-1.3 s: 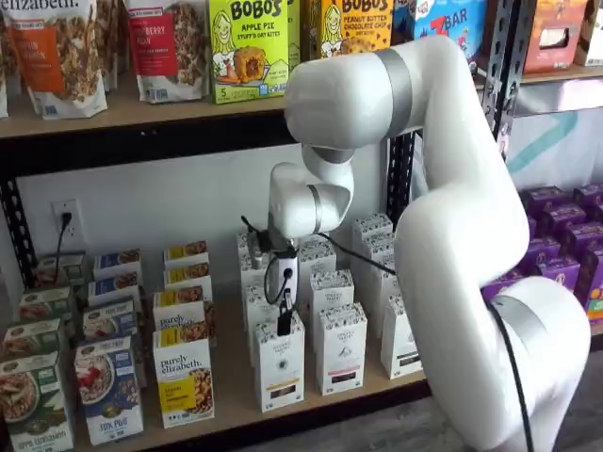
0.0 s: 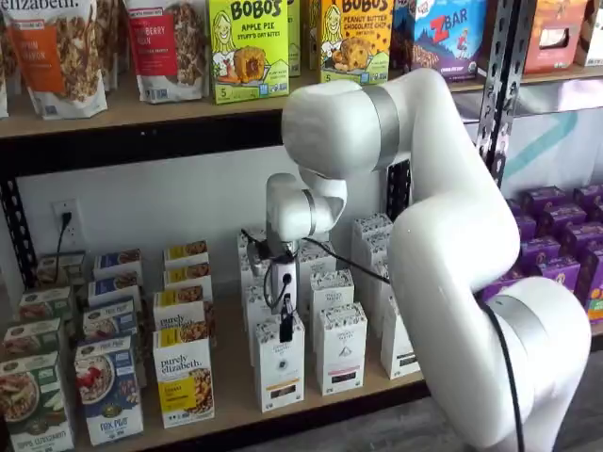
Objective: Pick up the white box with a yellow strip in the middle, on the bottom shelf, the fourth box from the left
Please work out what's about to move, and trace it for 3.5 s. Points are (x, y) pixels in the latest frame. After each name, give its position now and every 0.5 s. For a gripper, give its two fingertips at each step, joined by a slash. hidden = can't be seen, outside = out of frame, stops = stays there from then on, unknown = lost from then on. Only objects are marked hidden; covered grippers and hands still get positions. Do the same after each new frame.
white box with yellow strip: (280, 363) (280, 363) (280, 363) (280, 363) (280, 365) (279, 368) (277, 372) (273, 376)
gripper: (285, 337)/(276, 313) (285, 343)/(277, 318) (284, 352)/(276, 327) (283, 354)/(276, 333) (282, 353)/(277, 336) (281, 351)/(276, 336) (280, 361)/(275, 345) (277, 360)/(272, 342)

